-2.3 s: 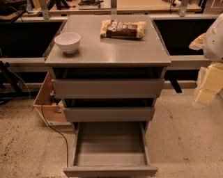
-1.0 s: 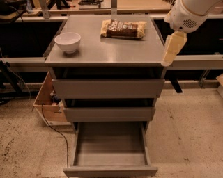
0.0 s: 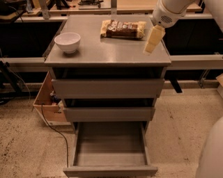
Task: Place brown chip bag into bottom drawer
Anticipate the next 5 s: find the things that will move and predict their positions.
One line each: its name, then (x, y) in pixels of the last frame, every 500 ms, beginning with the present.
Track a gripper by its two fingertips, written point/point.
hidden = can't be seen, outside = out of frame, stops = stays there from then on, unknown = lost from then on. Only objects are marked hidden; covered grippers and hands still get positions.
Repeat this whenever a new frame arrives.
brown chip bag: (123, 29) (123, 29) (123, 29) (123, 29) (123, 29) (123, 29) (123, 29) (122, 29) (118, 29) (119, 30) (120, 32)
robot gripper: (147, 53)/(153, 19) (137, 53)/(146, 22) (129, 51)/(139, 23) (126, 43)/(139, 21) (123, 35)/(139, 20) (121, 34)/(135, 21) (120, 34)/(132, 23) (121, 34)/(129, 24) (124, 32)/(126, 27) (126, 32)/(128, 27) (129, 31)/(130, 26)

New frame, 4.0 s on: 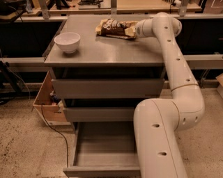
brown chip bag: (118, 29) (119, 30) (120, 32) (121, 35) (123, 40) (124, 44) (125, 45) (130, 48) (138, 58) (143, 66) (148, 73)
robot gripper: (124, 32)/(126, 27) (126, 32)/(128, 27) (129, 31)/(130, 26) (131, 33)/(132, 28) (133, 40)/(134, 35) (133, 46)/(134, 40) (134, 47)/(135, 41) (140, 54)/(141, 48) (149, 65)/(150, 58) (155, 72)/(156, 65) (161, 78)/(161, 71)

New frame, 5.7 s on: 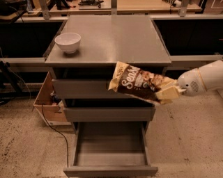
brown chip bag: (144, 84) (147, 118) (140, 124) (137, 130) (134, 132) (130, 134) (127, 135) (122, 134) (116, 136) (114, 136) (111, 135)
robot gripper: (156, 95)/(156, 88) (152, 109)/(153, 103) (148, 116)/(148, 111) (143, 122)/(143, 117) (139, 125)/(140, 120) (135, 127)/(136, 123) (131, 129)/(132, 125) (126, 130)/(128, 126) (120, 132)/(121, 129) (118, 133)/(119, 130) (115, 134)/(116, 131)

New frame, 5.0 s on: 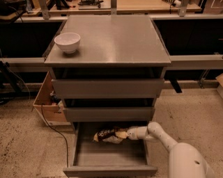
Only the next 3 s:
robot gripper: (115, 134)/(116, 131) (117, 136)/(118, 133) (119, 138)/(120, 134) (119, 142)/(122, 134) (118, 146)/(128, 132) (124, 147)/(134, 131) (135, 143)/(146, 128)

